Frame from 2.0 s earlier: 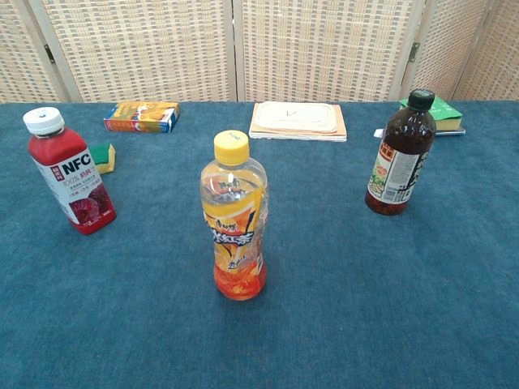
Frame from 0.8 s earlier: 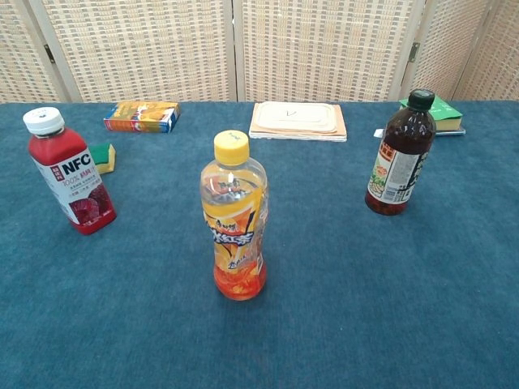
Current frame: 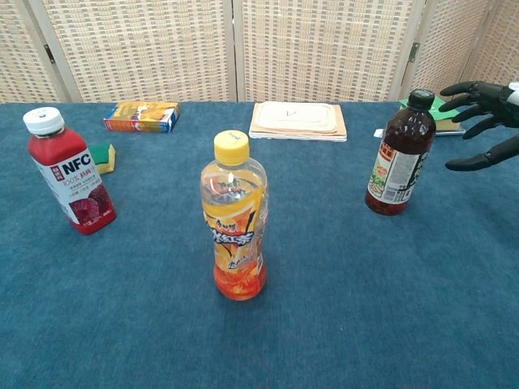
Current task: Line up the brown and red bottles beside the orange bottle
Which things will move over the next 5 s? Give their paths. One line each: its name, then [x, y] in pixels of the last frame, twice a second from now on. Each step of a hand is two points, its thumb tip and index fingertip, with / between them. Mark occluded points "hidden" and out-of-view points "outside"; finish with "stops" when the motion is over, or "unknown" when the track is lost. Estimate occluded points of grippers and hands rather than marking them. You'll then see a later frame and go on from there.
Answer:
brown tea bottle with black cap: [401, 154] [401, 154] [401, 154] [400, 155] [384, 153] [362, 180] [353, 206] [351, 221] [355, 232] [357, 236] [358, 238]
right robot hand: [447, 165]/[441, 93] [420, 175]/[410, 108] [404, 179]/[394, 118] [398, 178]/[392, 129] [383, 180]/[377, 128] [365, 210]/[355, 152] [358, 238]/[345, 175] [358, 253]/[344, 188] [364, 266]/[346, 196] [369, 268]/[322, 183] [373, 269]/[320, 165]

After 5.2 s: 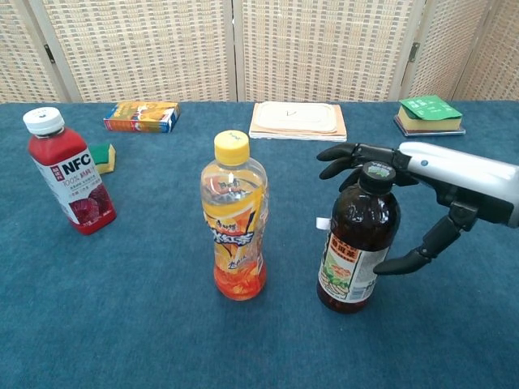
red juice bottle with white cap: [70, 172] [70, 172] [70, 172] [70, 172] [70, 172] [73, 170] [75, 171] [77, 173] [78, 173] [68, 166] [52, 165]
left robot hand: outside outside outside outside [16, 199]/[16, 138] [45, 183]/[45, 132] [60, 179]/[61, 138] [70, 179]/[68, 143] [81, 178]/[74, 144] [73, 173]/[63, 137] [53, 176]/[43, 136]
right robot hand: [375, 269]/[319, 157] [432, 241]/[363, 120] [511, 216]/[438, 90] outside outside outside outside outside outside outside outside

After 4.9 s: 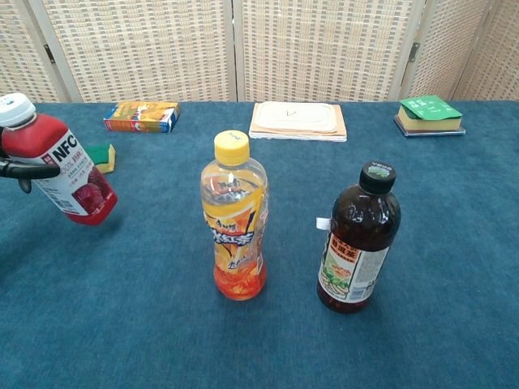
red juice bottle with white cap: [54, 161] [44, 173] [58, 193] [87, 211] [109, 222] [123, 230] [132, 228] [134, 229] stops
left robot hand: [58, 171]/[47, 134] [39, 188]/[33, 144] [53, 212]/[48, 163] [87, 230]/[81, 178] [110, 241]/[105, 187] [124, 250]/[121, 194] [134, 247]/[131, 191] [136, 249]/[136, 191] [128, 255]/[145, 177] [85, 260]/[109, 174] [31, 268]/[69, 173]

